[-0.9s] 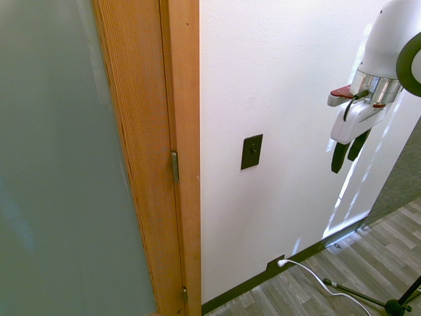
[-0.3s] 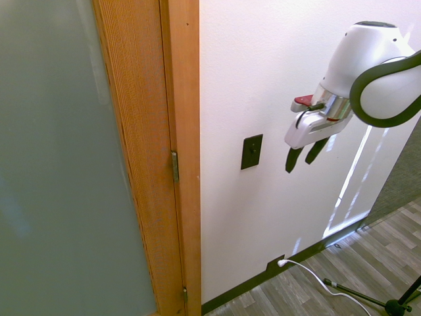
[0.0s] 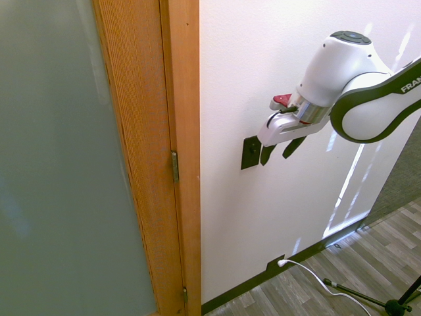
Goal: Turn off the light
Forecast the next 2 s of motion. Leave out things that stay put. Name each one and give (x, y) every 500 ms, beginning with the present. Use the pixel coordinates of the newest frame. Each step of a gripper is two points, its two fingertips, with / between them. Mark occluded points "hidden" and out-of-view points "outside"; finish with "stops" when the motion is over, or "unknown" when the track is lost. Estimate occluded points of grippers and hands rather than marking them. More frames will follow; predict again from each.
robot gripper: (262, 165)/(285, 157) (252, 158)/(274, 151) (249, 156)/(266, 151) (250, 157)/(262, 154) (251, 158)/(257, 157)

